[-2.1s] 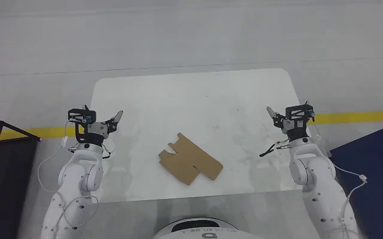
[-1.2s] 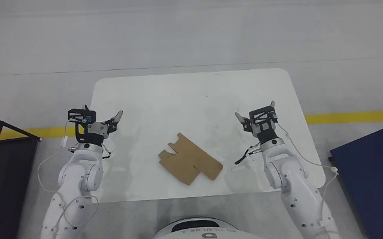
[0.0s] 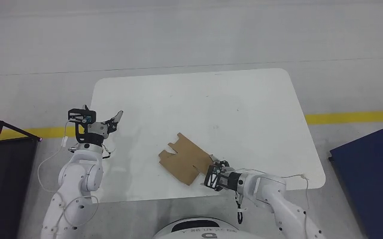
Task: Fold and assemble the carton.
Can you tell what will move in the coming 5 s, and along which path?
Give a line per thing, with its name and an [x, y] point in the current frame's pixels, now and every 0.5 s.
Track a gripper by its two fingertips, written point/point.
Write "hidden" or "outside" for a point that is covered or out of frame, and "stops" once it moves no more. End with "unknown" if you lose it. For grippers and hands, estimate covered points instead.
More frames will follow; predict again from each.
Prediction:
brown cardboard carton: [189, 159] [189, 160] [189, 160] [196, 148] [212, 117] [227, 98] [228, 90] [215, 91] [211, 90] [219, 84] [223, 83]
robot's right gripper: [201, 187]/[211, 155] [210, 173]/[219, 150] [210, 166]/[216, 147] [208, 154]/[208, 153] [237, 114]/[237, 114] [240, 112]/[240, 112] [272, 78]/[272, 78] [254, 92]/[254, 92] [222, 104]/[223, 104] [212, 110]/[212, 110] [207, 110]/[207, 109]

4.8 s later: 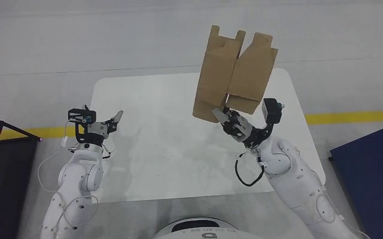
brown cardboard carton: [233, 75] [207, 94] [203, 97] [198, 112] [195, 114] [192, 119] [191, 122] [190, 125] [190, 123] [192, 118] [194, 113]
robot's left gripper: [84, 107]/[124, 112] [84, 107]/[124, 112] [77, 105]/[117, 106] [112, 104]/[141, 111] [130, 97]/[157, 116] [145, 106]/[166, 149] [164, 113]/[178, 152] [170, 126]/[174, 140] [167, 128]/[167, 128] [150, 105]/[150, 105] [174, 114]/[174, 114]
robot's right gripper: [213, 108]/[213, 108] [206, 116]/[207, 116] [216, 113]/[217, 113] [219, 116]/[219, 116] [216, 117]/[216, 117] [213, 120]/[213, 120] [207, 126]/[208, 126] [208, 125]/[208, 125] [206, 125]/[211, 116] [212, 118]/[227, 100] [197, 129]/[212, 102]

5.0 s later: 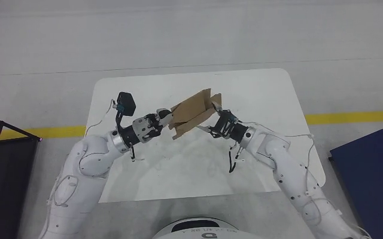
brown cardboard carton: [194, 113] [190, 119] [187, 119] [186, 117] [187, 119] [192, 119] [200, 115] [208, 111] [205, 114] [199, 119] [198, 121]
robot's left gripper: [174, 114]/[174, 114] [174, 119]/[174, 119] [169, 116]/[170, 116] [170, 117]/[170, 118] [169, 120]/[169, 121] [172, 124]/[173, 125] [172, 126]/[172, 126] [151, 119]/[167, 144] [166, 111]/[189, 135] [165, 103]/[190, 123] [163, 102]/[187, 122]
robot's right gripper: [197, 129]/[212, 102] [197, 134]/[205, 112] [206, 127]/[218, 104] [198, 134]/[207, 110] [196, 126]/[202, 109] [196, 132]/[198, 115] [194, 130]/[194, 130] [210, 111]/[210, 111] [197, 125]/[197, 124] [191, 134]/[191, 134] [193, 133]/[193, 132]

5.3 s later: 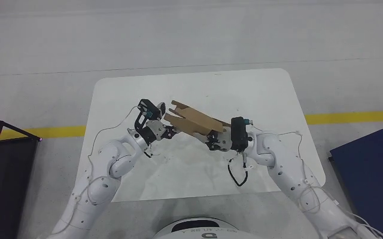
brown cardboard carton: [197, 122] [200, 124] [208, 120] [213, 102] [205, 100] [189, 118] [181, 129] [183, 132] [182, 132] [183, 128] [186, 123]
robot's left gripper: [164, 104]/[188, 128] [158, 103]/[184, 125] [126, 102]/[155, 115] [120, 97]/[151, 111] [123, 95]/[155, 109] [125, 81]/[153, 92] [141, 84]/[166, 105] [153, 87]/[178, 113] [140, 82]/[165, 109] [132, 85]/[153, 114] [143, 97]/[158, 132]
robot's right gripper: [192, 134]/[192, 130] [189, 134]/[189, 134] [201, 126]/[201, 125] [212, 106]/[212, 106] [217, 92]/[217, 92] [182, 116]/[182, 116] [181, 125]/[181, 125] [186, 126]/[186, 126] [185, 127]/[185, 127] [188, 123]/[188, 122] [194, 116]/[194, 116]

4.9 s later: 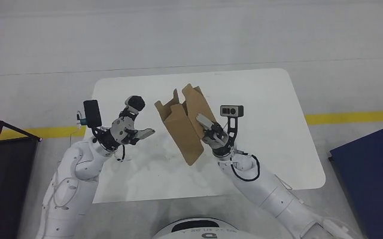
brown cardboard carton: [188, 122] [179, 123] [174, 126] [172, 127] [173, 131] [173, 135] [174, 137] [172, 136] [169, 134] stops
robot's left gripper: [140, 97]/[154, 132] [161, 103]/[174, 139] [156, 99]/[172, 133] [146, 97]/[164, 126] [124, 82]/[144, 109] [141, 86]/[159, 121] [153, 87]/[170, 123] [156, 89]/[173, 126] [136, 77]/[155, 109] [121, 72]/[143, 108] [135, 67]/[158, 110]
robot's right gripper: [197, 114]/[197, 114] [184, 119]/[184, 119] [174, 131]/[173, 131] [178, 126]/[177, 126] [178, 132]/[178, 132] [176, 130]/[176, 130] [173, 128]/[172, 129] [172, 125]/[172, 125] stops

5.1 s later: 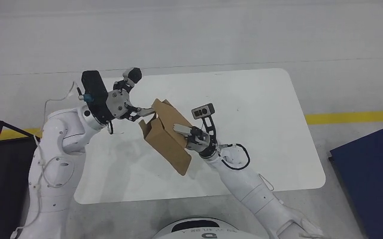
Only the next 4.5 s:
brown cardboard carton: [169, 136] [172, 136] [173, 138] [175, 138] [178, 138] [176, 140] stops
robot's left gripper: [138, 68]/[159, 112] [141, 73]/[159, 116] [146, 78]/[163, 122] [141, 80]/[158, 125] [143, 87]/[159, 135] [130, 82]/[149, 126] [134, 84]/[153, 129] [141, 88]/[158, 134] [145, 87]/[162, 132] [149, 88]/[166, 133]
robot's right gripper: [173, 125]/[173, 125] [178, 125]/[177, 125] [175, 127]/[175, 128] [178, 125]/[177, 125] [179, 124]/[178, 124] [173, 133]/[172, 133] [173, 134]/[173, 134] [175, 134]/[174, 134] [178, 135]/[178, 136] [175, 136]/[174, 136]

